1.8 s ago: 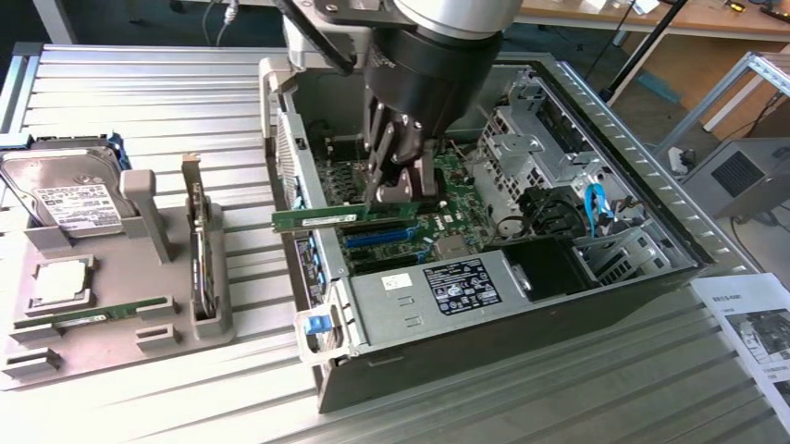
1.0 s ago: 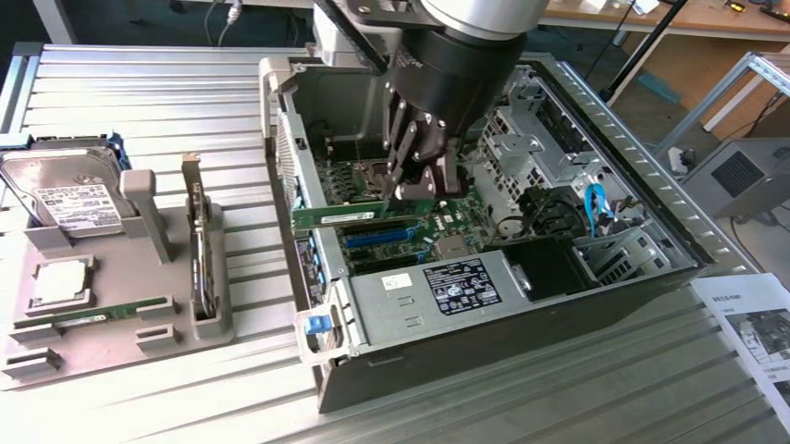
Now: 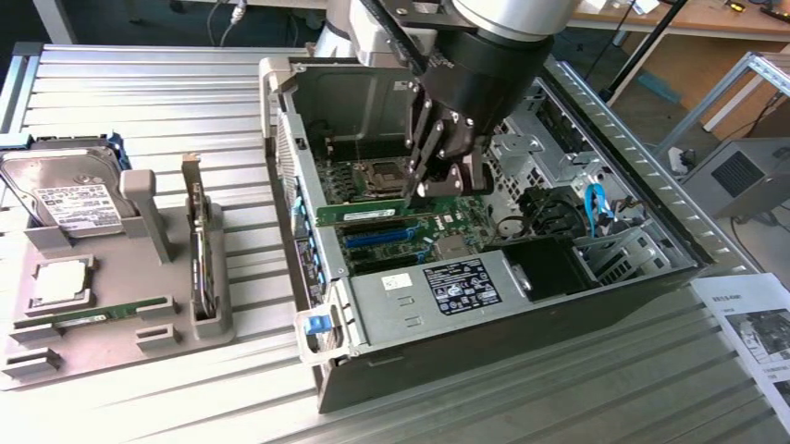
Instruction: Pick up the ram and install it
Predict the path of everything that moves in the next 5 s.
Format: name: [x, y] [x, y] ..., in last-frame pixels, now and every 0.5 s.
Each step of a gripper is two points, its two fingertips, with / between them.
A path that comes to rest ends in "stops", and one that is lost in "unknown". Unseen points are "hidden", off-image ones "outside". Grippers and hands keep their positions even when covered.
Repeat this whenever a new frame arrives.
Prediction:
green RAM stick: [386, 210] [397, 208] [407, 207] [416, 205] [425, 204] [429, 202] [430, 198] [431, 195] [432, 192] [431, 187] [428, 180]
gripper: [418, 200]/[419, 202] [428, 198]/[428, 200] [437, 197]/[438, 199] [447, 196]/[447, 197] [456, 194]/[457, 196] [465, 193]/[466, 194] [468, 192]/[469, 194] [468, 191]/[469, 193] [464, 186]/[465, 187] [460, 178]/[461, 180] [456, 171]/[457, 173]

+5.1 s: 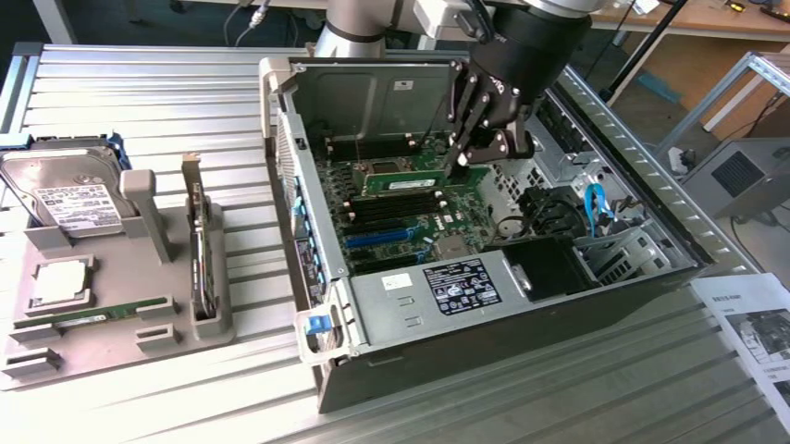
green RAM stick: [427, 179] [424, 174] [422, 168] [420, 162] [417, 157] [416, 159] [415, 161] [414, 164] [412, 168] [411, 173] [410, 175]
gripper: [456, 170]/[456, 172] [452, 164]/[453, 166] [449, 159]/[450, 161] [447, 154]/[447, 156] [444, 150]/[445, 151] [443, 149]/[444, 151] [443, 151]/[443, 153] [441, 156]/[441, 158] [439, 161]/[439, 163] [437, 166]/[438, 168] [436, 168]/[437, 170]

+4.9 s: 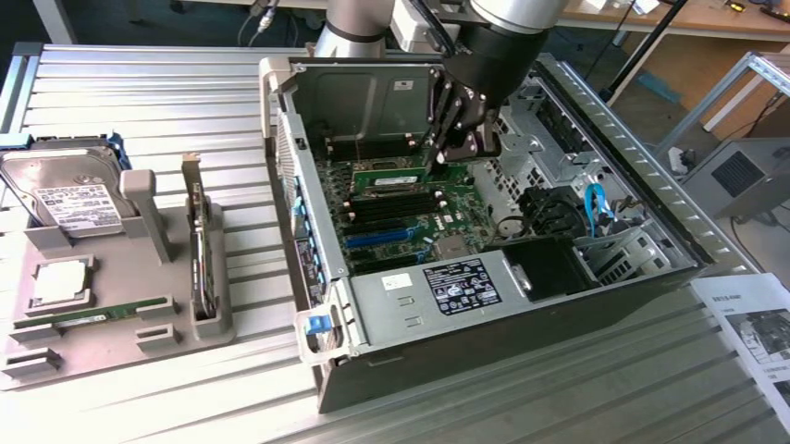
green RAM stick: [410, 175] [410, 175] [409, 175] [409, 174] [409, 173] [405, 166] [401, 158] [398, 152] [395, 147] stops
gripper: [436, 168]/[437, 170] [436, 168]/[437, 170] [436, 168]/[437, 170] [434, 167]/[434, 169] [433, 166]/[434, 168] [429, 159]/[430, 161] [426, 152]/[426, 154] [423, 147]/[423, 148] [420, 142]/[421, 143] stops

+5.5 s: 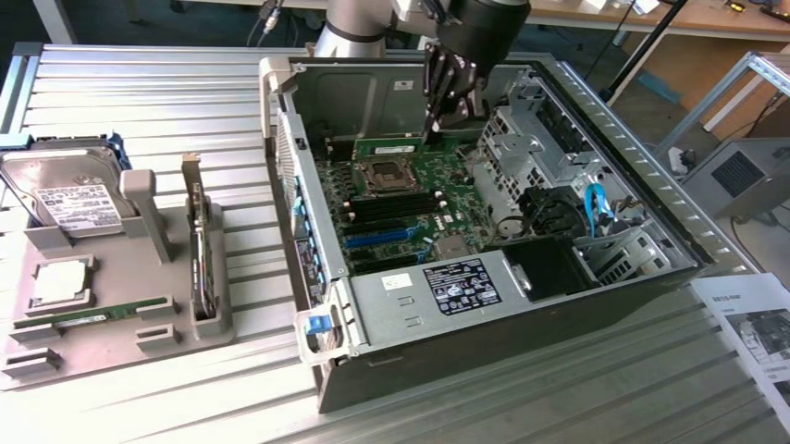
green RAM stick: [409, 144] [412, 144] [415, 144] [414, 145] [413, 149] [412, 153] [414, 160] [415, 165] [415, 168] stops
gripper: [431, 139]/[431, 140] [437, 138]/[438, 139] [437, 138]/[438, 139] [437, 139]/[437, 141] [436, 141]/[437, 142] [435, 145]/[435, 147] [435, 157]/[435, 158] [437, 157]/[437, 158] [436, 160]/[437, 161] [435, 165]/[436, 166] [435, 166]/[435, 168]

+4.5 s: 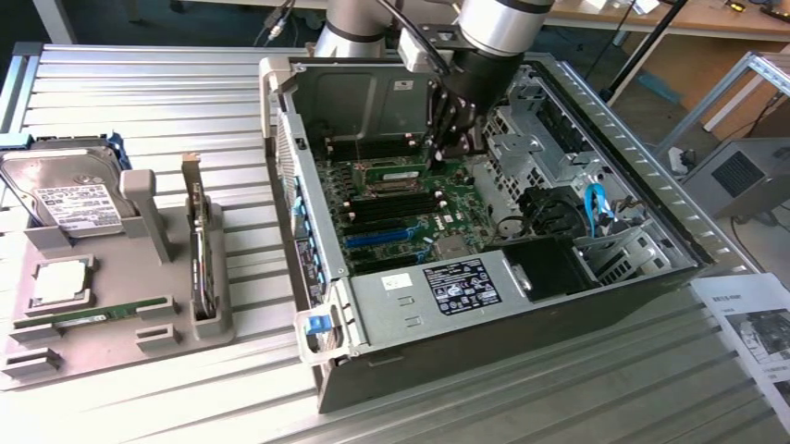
green RAM stick: [413, 171] [413, 173] [413, 176] [412, 179] [412, 181] [411, 184] [410, 186] [409, 189] stops
gripper: [435, 165]/[436, 166] [435, 166]/[435, 168] [435, 169]/[435, 170] [434, 172]/[434, 173] [433, 175]/[434, 176] [433, 178]/[433, 179] [432, 180]/[433, 181] [431, 183]/[432, 184] stops

